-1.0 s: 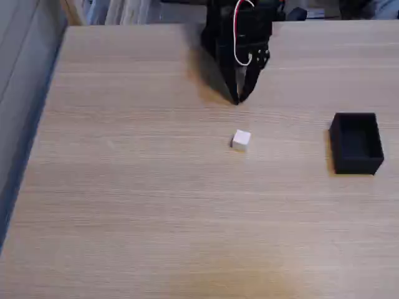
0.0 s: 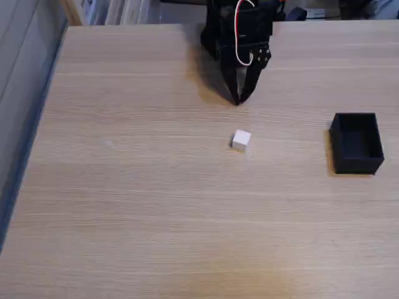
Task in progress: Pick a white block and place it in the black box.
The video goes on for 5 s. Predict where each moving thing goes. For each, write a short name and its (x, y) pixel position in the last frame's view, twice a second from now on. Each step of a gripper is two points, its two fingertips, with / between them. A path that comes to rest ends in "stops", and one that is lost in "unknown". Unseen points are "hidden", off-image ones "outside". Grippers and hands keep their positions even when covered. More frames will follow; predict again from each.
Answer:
white block: (241, 140) (241, 140) (241, 140) (241, 140) (241, 140) (242, 141) (242, 141) (239, 140) (281, 117) (365, 108) (357, 136)
gripper: (240, 102)/(240, 102) (240, 102)/(241, 102) (239, 105)/(240, 105) (240, 113)/(252, 112) (237, 124)/(262, 122) (236, 139)/(265, 138) (233, 148)/(260, 147) (232, 146)/(243, 146) (275, 124)/(285, 121) (366, 116)/(373, 110) (373, 130)/(383, 122)

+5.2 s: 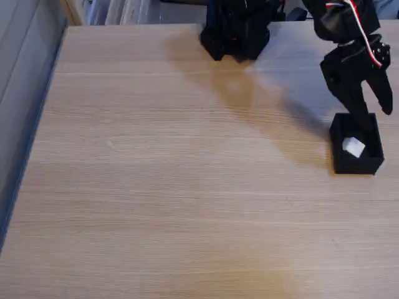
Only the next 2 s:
gripper: (374, 131)/(391, 118) (334, 127)/(335, 127) (251, 99)/(251, 99) (236, 102)/(236, 102) (236, 102)/(236, 102)

